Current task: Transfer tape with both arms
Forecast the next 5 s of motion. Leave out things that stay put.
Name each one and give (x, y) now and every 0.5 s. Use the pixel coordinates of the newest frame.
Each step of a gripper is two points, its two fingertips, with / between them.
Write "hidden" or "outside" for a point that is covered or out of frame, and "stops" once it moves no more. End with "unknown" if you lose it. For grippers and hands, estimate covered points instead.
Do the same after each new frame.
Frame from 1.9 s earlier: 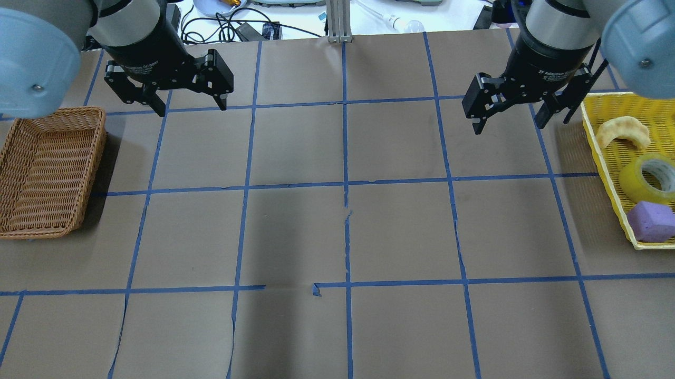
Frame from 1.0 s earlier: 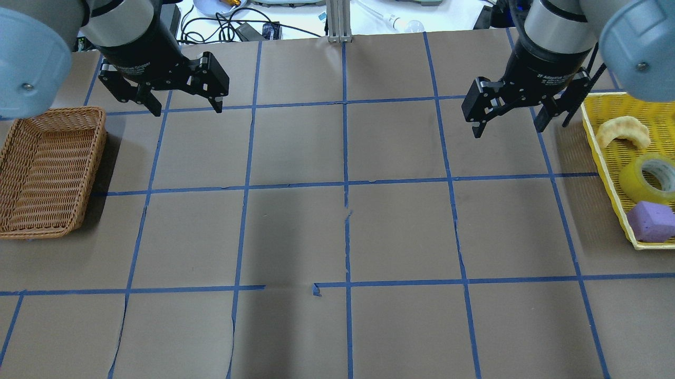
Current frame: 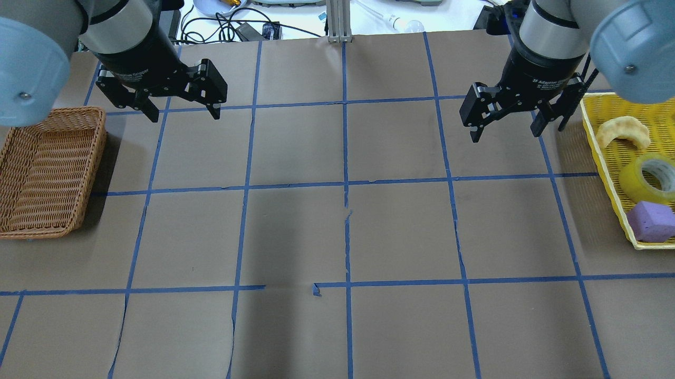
yellow tape roll: (650, 179) (650, 179) (650, 179) (650, 179) (650, 179) (650, 179) (650, 179) (651, 173) (655, 158) (659, 143) (608, 125)
robot's right gripper: (475, 138)/(531, 133) (476, 140)/(532, 135) (476, 140)/(532, 135) (481, 134)/(537, 130) (557, 103)/(610, 104) (628, 123)/outside (627, 150)/(672, 161) (619, 163)/(661, 176) (633, 169)/(645, 173) (649, 144)/(660, 147) (588, 116)/(600, 117)

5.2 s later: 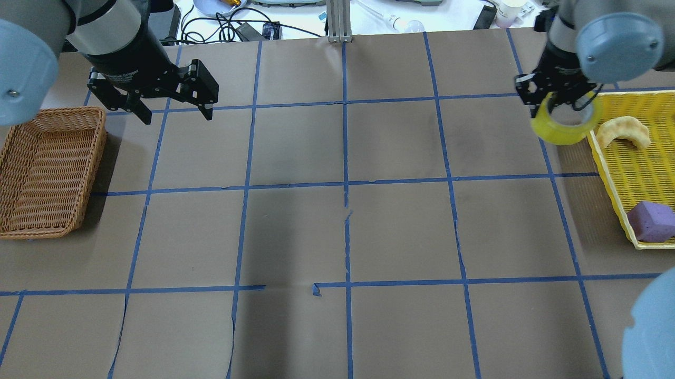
yellow tape roll: (565, 118) (428, 149) (363, 175) (347, 180) (347, 180) (347, 180) (347, 180) (347, 180) (306, 162) (254, 140) (197, 126)
robot's left gripper: (153, 120)/(209, 116) (147, 116)/(200, 116) (133, 131)/(181, 130) (154, 130)/(195, 123) (220, 147)/(256, 125) (273, 168)/(302, 139) (302, 187)/(330, 158) (322, 204)/(346, 178) (335, 190)/(341, 184) (286, 139)/(294, 134) (163, 131)/(173, 131)
robot's right gripper: (534, 115)/(544, 115) (396, 144)/(405, 146) (340, 166)/(348, 169) (326, 170)/(334, 174) (316, 151)/(340, 162) (366, 123)/(404, 131) (421, 122)/(471, 121) (437, 133)/(488, 125) (466, 123)/(518, 120) (470, 120)/(523, 117) (472, 118)/(525, 115)

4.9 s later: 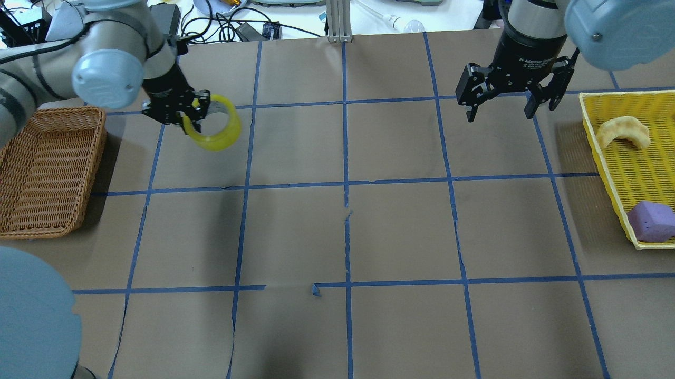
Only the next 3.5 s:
yellow tape roll: (212, 122) (132, 144) (53, 165) (31, 181) stops
robot's left gripper: (190, 131)/(199, 129) (49, 146)/(59, 147) (4, 167)/(14, 169) outside/(12, 172) outside/(22, 147) (31, 102)/(81, 112) (132, 104)/(190, 104) (164, 109)/(222, 108)
robot's right gripper: (471, 118)/(525, 116) (472, 118)/(525, 116) (472, 121)/(525, 118) (472, 119)/(525, 115) (472, 117)/(526, 114) (473, 118)/(527, 115) (479, 118)/(536, 116) (482, 112)/(540, 110)

